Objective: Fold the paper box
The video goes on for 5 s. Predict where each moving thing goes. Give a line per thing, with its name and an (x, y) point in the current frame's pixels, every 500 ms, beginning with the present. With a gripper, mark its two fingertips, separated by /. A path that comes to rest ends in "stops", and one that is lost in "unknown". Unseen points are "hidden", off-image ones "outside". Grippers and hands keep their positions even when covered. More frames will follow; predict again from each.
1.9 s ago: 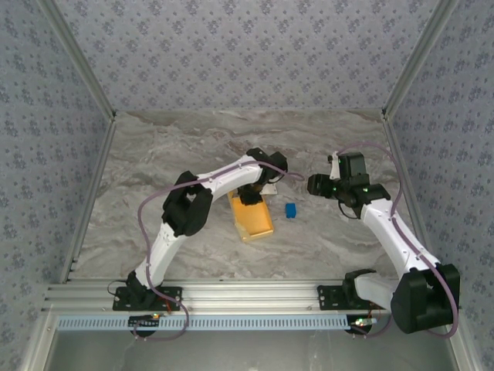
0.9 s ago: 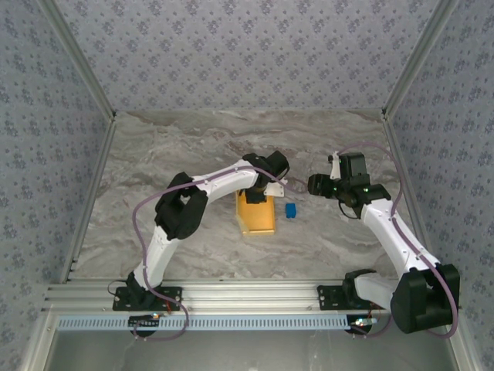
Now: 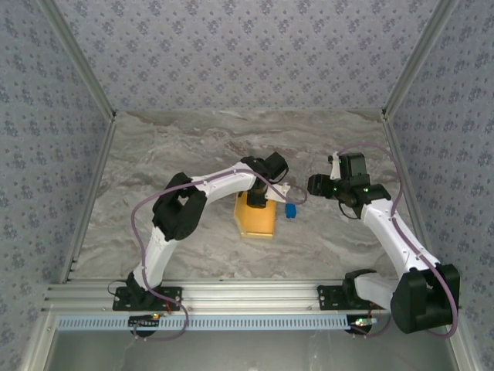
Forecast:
yellow paper box: (255, 213) (255, 211) (255, 211) (250, 207) (241, 198) (237, 194) stops
robot's left gripper: (259, 193)/(258, 203) (264, 184)/(264, 199) (262, 155)/(270, 170) (190, 163)/(206, 166) (168, 196)/(184, 191) (170, 207)/(185, 202) (191, 206)/(205, 205) (198, 208)/(211, 208) (195, 206)/(209, 206) (187, 204)/(202, 203) (185, 206)/(201, 205)
robot's right gripper: (311, 184)/(328, 186) (310, 191)/(326, 194) (285, 227)/(294, 226) (273, 235)/(278, 234) (250, 229)/(254, 228) (248, 220)/(256, 218) (285, 208)/(303, 207) (284, 211)/(298, 210) (275, 206)/(283, 204) (239, 204)/(246, 200) (239, 208)/(246, 205)

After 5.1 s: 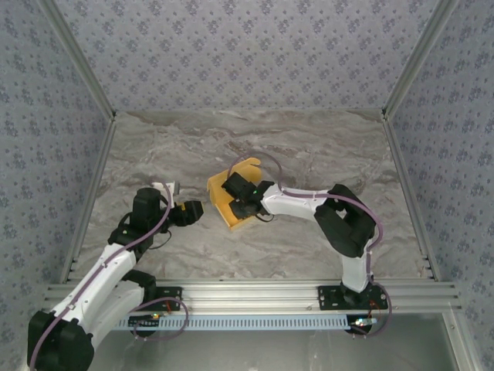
yellow paper box: (237, 194) (237, 194) (237, 194) (237, 194) (236, 192) (239, 189) (252, 191) (256, 191) stops
small blue block: hidden (242, 207) (242, 207) (242, 207) (242, 206) (244, 203) (255, 204) (257, 204) stops
robot's left gripper: (185, 206)/(201, 205) (186, 208)/(202, 206) (190, 208)/(206, 207) (189, 207)/(205, 207) (189, 208)/(205, 207) (189, 208)/(205, 207) (189, 208)/(205, 207) (189, 208)/(206, 207) (191, 209)/(207, 209) (200, 207)/(216, 209) (218, 191)/(232, 195)
robot's right gripper: (239, 209)/(247, 204) (236, 200)/(250, 193) (266, 202)/(278, 199) (262, 201)/(269, 199) (259, 196)/(264, 194) (264, 196)/(266, 195) (276, 200)/(277, 200) (280, 202)/(282, 201) (280, 202)/(286, 200) (277, 195)/(290, 191) (289, 176)/(302, 173)

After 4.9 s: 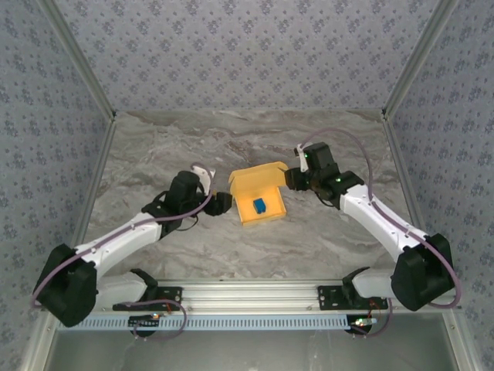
yellow paper box: (258, 192) (258, 192) (260, 191) (259, 189) (256, 187) (252, 185) (252, 184) (252, 184) (252, 184) stops
small blue block: (259, 206) (259, 206) (259, 205) (259, 203) (255, 201) (251, 198) stops
robot's left gripper: (215, 193)/(230, 197) (225, 186)/(237, 189) (231, 184)/(237, 186) (234, 183)/(235, 184) (232, 179)/(232, 179) (228, 175)/(228, 175) (228, 172)/(228, 172) (229, 172)/(229, 172) (229, 175)/(229, 175) (228, 175)/(228, 175) (227, 182)/(227, 182)
robot's right gripper: (289, 176)/(303, 173) (281, 174)/(292, 170) (281, 172)/(288, 169) (281, 172)/(283, 171) (280, 172)/(280, 172) (275, 173)/(275, 173) (275, 170)/(275, 170) (276, 171)/(276, 171) (275, 170)/(275, 170) (275, 167)/(275, 167) (274, 174)/(274, 174)

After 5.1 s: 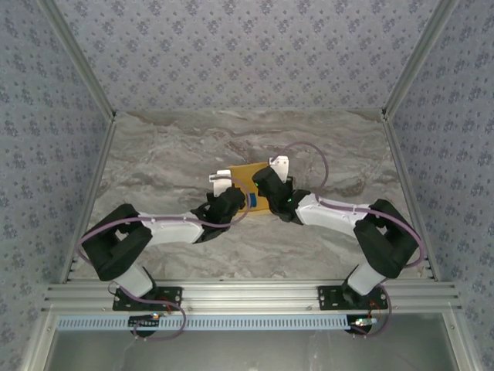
yellow paper box: (251, 188) (250, 196) (252, 190) (255, 178) (255, 179) (254, 183) (254, 187) (253, 190) (252, 189) (250, 185) (248, 181)
small blue block: (252, 200) (251, 204) (252, 199) (255, 188) (254, 190) (252, 192) (252, 193) (251, 194) (248, 194) (244, 193) (240, 191)
robot's left gripper: (227, 184)/(227, 184) (228, 191)/(228, 191) (228, 185)/(228, 185) (232, 169)/(232, 169) (230, 174)/(230, 174) (230, 178)/(230, 178) (230, 183)/(230, 183) (229, 186)/(229, 186) (228, 187)/(228, 187) (227, 187)/(227, 187) (223, 187)/(223, 187)
robot's right gripper: (274, 176)/(274, 176) (274, 182)/(274, 182) (276, 177)/(277, 177) (279, 160)/(280, 160) (277, 166)/(277, 166) (276, 172)/(277, 172) (276, 177)/(277, 177) (276, 182)/(277, 182) (276, 184)/(278, 184) (275, 184)/(280, 184) (277, 186)/(286, 186)

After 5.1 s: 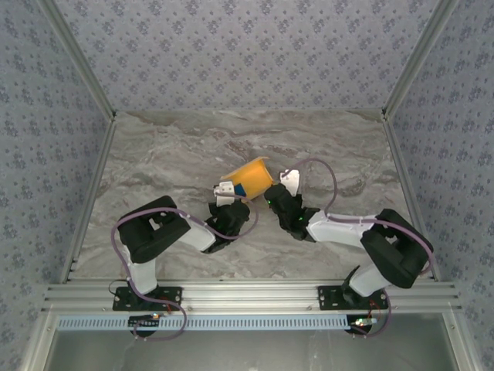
robot's left gripper: (223, 187)/(223, 187) (226, 185)/(226, 185) (227, 185)/(227, 185) (227, 185)/(227, 185) (226, 187)/(228, 187) (219, 189)/(231, 189) (205, 195)/(222, 196) (197, 193)/(210, 192) (213, 187)/(224, 186) (214, 187)/(226, 185) (217, 184)/(229, 182)
robot's right gripper: (278, 185)/(286, 186) (284, 171)/(296, 171) (265, 142)/(281, 141) (261, 156)/(275, 154) (263, 163)/(276, 161) stops

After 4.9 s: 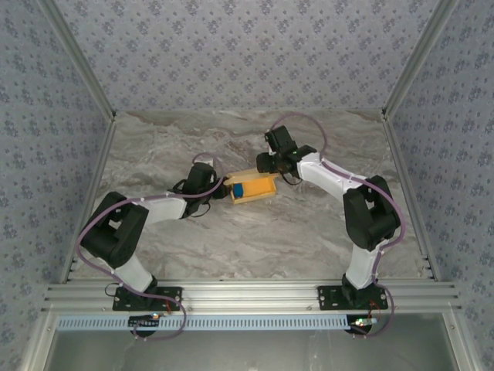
yellow paper box: (252, 185) (255, 185) (255, 186) (254, 187) (255, 189) (255, 190) (255, 190) (258, 194) (262, 198) stops
robot's left gripper: (216, 185)/(228, 183) (217, 183)/(229, 181) (208, 178)/(222, 176) (222, 178)/(237, 180) (224, 183)/(239, 185) (223, 181)/(238, 184) (227, 163)/(243, 167) (240, 177)/(252, 179) (239, 193)/(251, 194) (242, 188)/(252, 189) (243, 190)/(250, 190)
robot's right gripper: (262, 164)/(275, 163) (261, 168)/(274, 167) (261, 172)/(274, 170) (262, 175)/(276, 171) (270, 183)/(284, 180) (271, 183)/(285, 180) (274, 201)/(289, 197) (275, 207)/(292, 203) (275, 209)/(290, 210) (274, 208)/(282, 211) (275, 206)/(279, 208)

